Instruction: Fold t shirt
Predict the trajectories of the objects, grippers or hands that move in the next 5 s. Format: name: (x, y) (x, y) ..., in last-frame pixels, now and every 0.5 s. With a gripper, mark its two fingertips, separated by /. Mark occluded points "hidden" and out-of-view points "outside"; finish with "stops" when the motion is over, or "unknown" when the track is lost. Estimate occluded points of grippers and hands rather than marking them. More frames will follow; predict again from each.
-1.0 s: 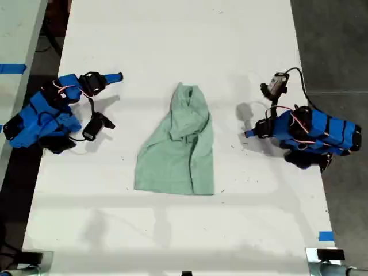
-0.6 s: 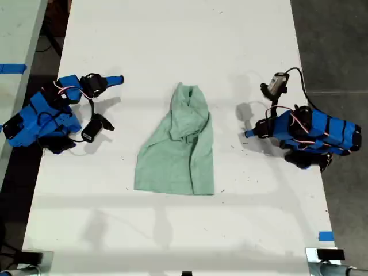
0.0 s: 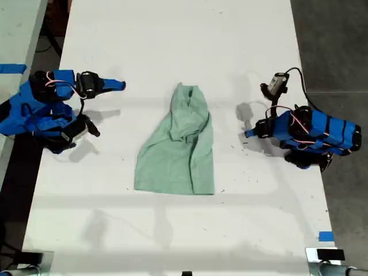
green t-shirt: (180, 147) (180, 147) (180, 147) (180, 147) (179, 148) (185, 147) (190, 147) stops
robot's left gripper: (127, 85)/(127, 85) (134, 169)/(137, 169) (133, 172)/(146, 172) (148, 171)/(151, 171) (153, 169)/(153, 169) (177, 172)/(177, 172) (202, 170)/(205, 172) (199, 158)/(200, 158) (152, 83)/(152, 83) (130, 89)/(130, 89) (130, 90)/(130, 90)

